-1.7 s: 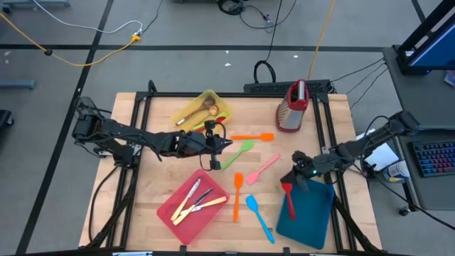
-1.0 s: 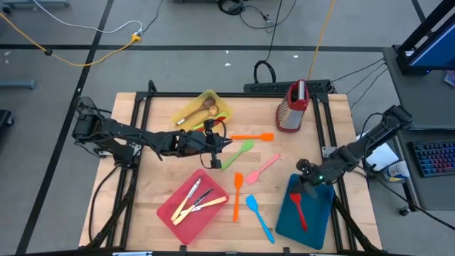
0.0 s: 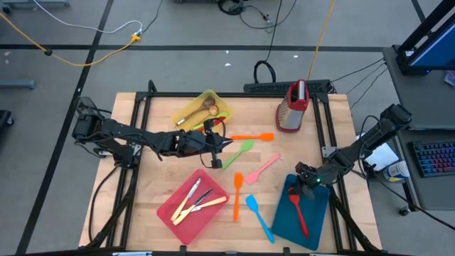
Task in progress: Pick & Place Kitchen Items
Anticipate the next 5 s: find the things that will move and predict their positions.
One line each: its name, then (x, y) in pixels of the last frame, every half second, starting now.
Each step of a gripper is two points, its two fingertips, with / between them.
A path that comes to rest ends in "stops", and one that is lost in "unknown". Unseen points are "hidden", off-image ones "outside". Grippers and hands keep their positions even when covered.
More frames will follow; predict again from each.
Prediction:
pink spatula: (262, 169) (262, 169) (262, 169) (262, 169) (262, 169) (262, 169) (262, 169) (261, 168) (259, 167) (255, 156) (251, 159)
robot's right gripper: (289, 193)/(288, 191) (288, 194)/(287, 191) (284, 185)/(282, 181) (275, 159)/(276, 154) (275, 150)/(275, 145) (275, 143)/(275, 138) (275, 153)/(274, 149) (273, 159)/(271, 155) (268, 159)/(267, 155) (264, 155)/(264, 153) (262, 150)/(261, 149)

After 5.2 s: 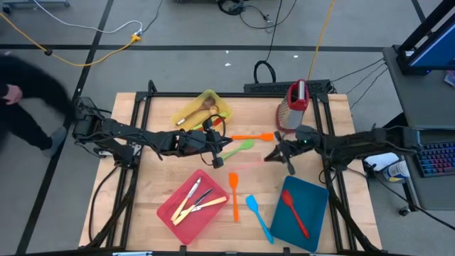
pink spatula: (250, 165) (249, 169) (248, 174) (247, 176) (247, 175) (248, 173) (258, 184) (271, 192) (290, 207) (302, 205) (301, 204)
robot's right gripper: (264, 159)/(264, 158) (266, 169)/(266, 168) (258, 169)/(255, 161) (249, 178)/(246, 171) (248, 178)/(245, 173) (245, 175)/(244, 174) (253, 184)/(253, 182) (269, 193)/(268, 192) (287, 210)/(287, 209) (300, 207)/(301, 206) (298, 205)/(298, 204)

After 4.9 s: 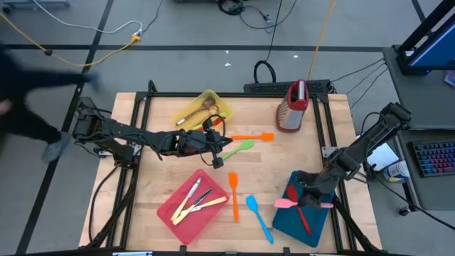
robot's right gripper: (300, 207)/(300, 206) (297, 207)/(297, 206) (297, 213)/(295, 211) (289, 210)/(287, 207) (278, 190)/(277, 187) (268, 152)/(268, 149) (258, 143)/(259, 137) (252, 137)/(253, 130) (248, 137)/(250, 130) (251, 138)/(253, 132) (254, 136)/(254, 135)

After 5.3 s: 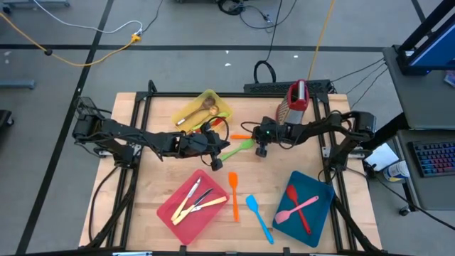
orange spatula: (253, 137) (253, 137) (253, 137) (253, 137) (252, 135) (252, 135) (251, 135) (251, 135) (252, 137) (253, 141) (255, 148)
robot's right gripper: (252, 137)/(252, 137) (250, 140)/(250, 140) (252, 138)/(253, 134) (252, 141)/(253, 136) (249, 137)/(250, 132) (244, 138)/(245, 133) (247, 142)/(248, 140) (252, 144)/(253, 139) (253, 143)/(254, 141) (248, 141)/(249, 140) (247, 145)/(247, 144)

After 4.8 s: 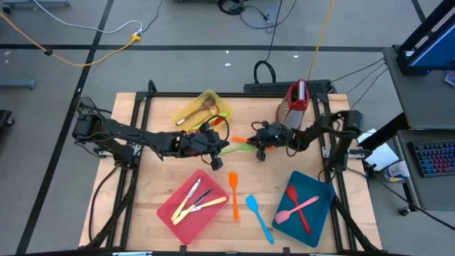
orange spatula: (254, 144) (257, 155) (270, 176) (290, 200) (297, 207) stops
robot's right gripper: (246, 141)/(246, 140) (249, 155)/(249, 153) (265, 179)/(264, 178) (291, 208)/(289, 207) (301, 214)/(299, 213) (297, 210)/(293, 208) (296, 210)/(291, 207) (272, 176)/(271, 170) (262, 162)/(262, 153) (238, 155)/(238, 147) (223, 154)/(223, 147)

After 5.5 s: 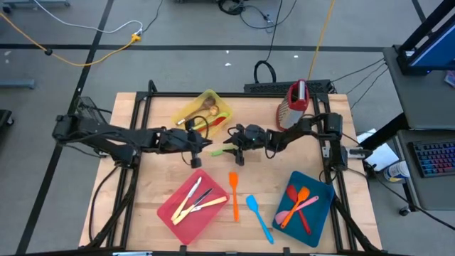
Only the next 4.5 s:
green spatula: (234, 149) (233, 149) (233, 150) (234, 151) (236, 155) (248, 169) (270, 187) (291, 202) (300, 211) (300, 212)
robot's right gripper: (222, 150)/(222, 143) (225, 152)/(225, 145) (229, 153)/(229, 149) (228, 150)/(228, 149) (227, 155)/(227, 154) (242, 168)/(242, 167) (269, 189)/(269, 187) (290, 205)/(289, 204) (302, 214)/(301, 213) (300, 217)/(299, 215)

